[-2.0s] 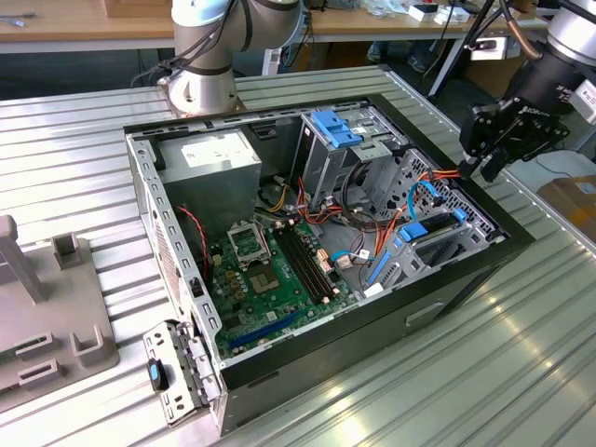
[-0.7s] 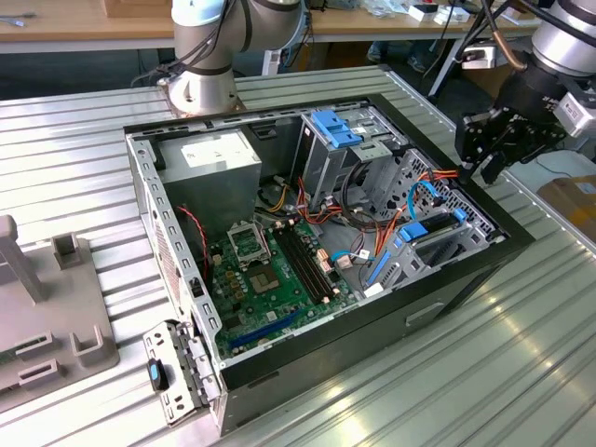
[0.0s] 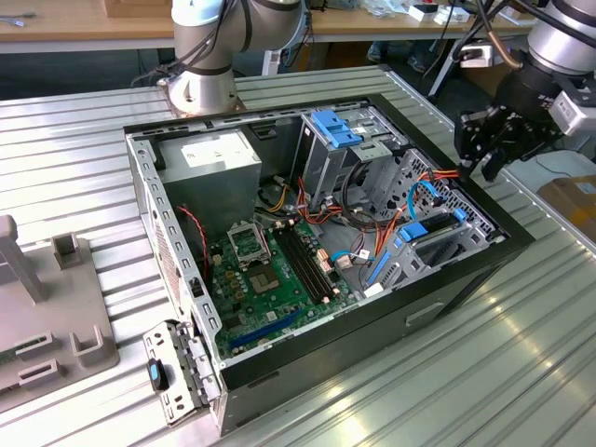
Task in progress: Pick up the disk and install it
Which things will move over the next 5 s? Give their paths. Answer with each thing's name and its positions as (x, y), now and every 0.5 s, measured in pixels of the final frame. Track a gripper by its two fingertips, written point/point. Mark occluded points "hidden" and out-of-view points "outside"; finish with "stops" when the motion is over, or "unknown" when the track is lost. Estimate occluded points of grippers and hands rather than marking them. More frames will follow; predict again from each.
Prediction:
gripper: (465, 173)/(489, 173) (462, 173)/(485, 173) (461, 172)/(484, 172) (459, 170)/(482, 170) (459, 170)/(482, 170) (458, 170)/(481, 170) (459, 172)/(482, 172) (459, 172)/(482, 172) (466, 173)/(475, 173) stops

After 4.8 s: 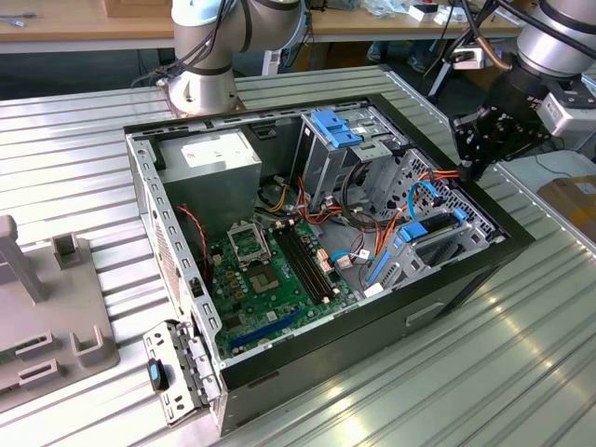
red and orange power cable: (441, 176) (441, 176) (441, 176) (441, 176) (441, 176) (442, 175) (443, 173) (444, 170) (446, 165) (448, 159) (447, 159)
gripper: (466, 173)/(474, 173) (466, 173)/(475, 173) (465, 173)/(474, 173) (465, 173)/(474, 173) (465, 173)/(473, 174) (465, 174)/(472, 174) (467, 174)/(471, 174) (470, 170)/(474, 170) (476, 161)/(480, 161) (481, 155)/(486, 155) (480, 155)/(484, 155)

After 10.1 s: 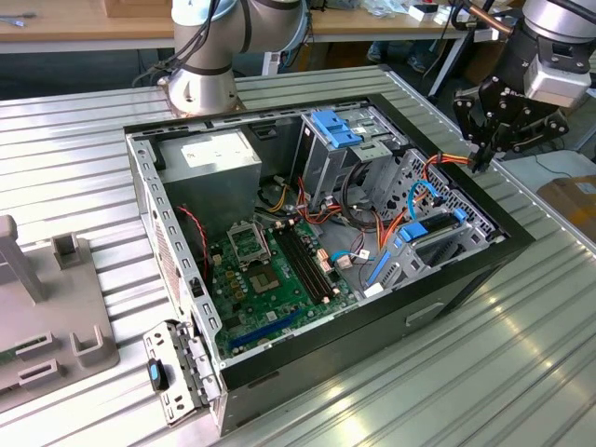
gripper: (477, 163)/(482, 164) (476, 163)/(481, 165) (474, 164)/(479, 166) (472, 167)/(477, 168) (469, 168)/(474, 170) stops

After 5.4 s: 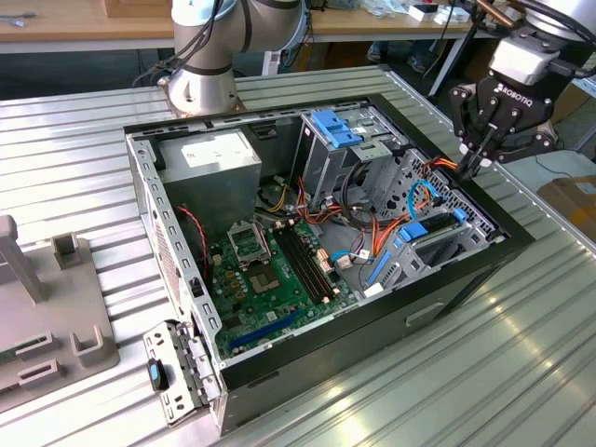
gripper: (466, 170)/(470, 173) (465, 171)/(469, 174) (465, 171)/(469, 174) (464, 173)/(468, 176) (465, 174)/(469, 177) (461, 172)/(465, 175) (463, 176)/(466, 179) (464, 177)/(467, 180) (464, 179)/(467, 182) stops

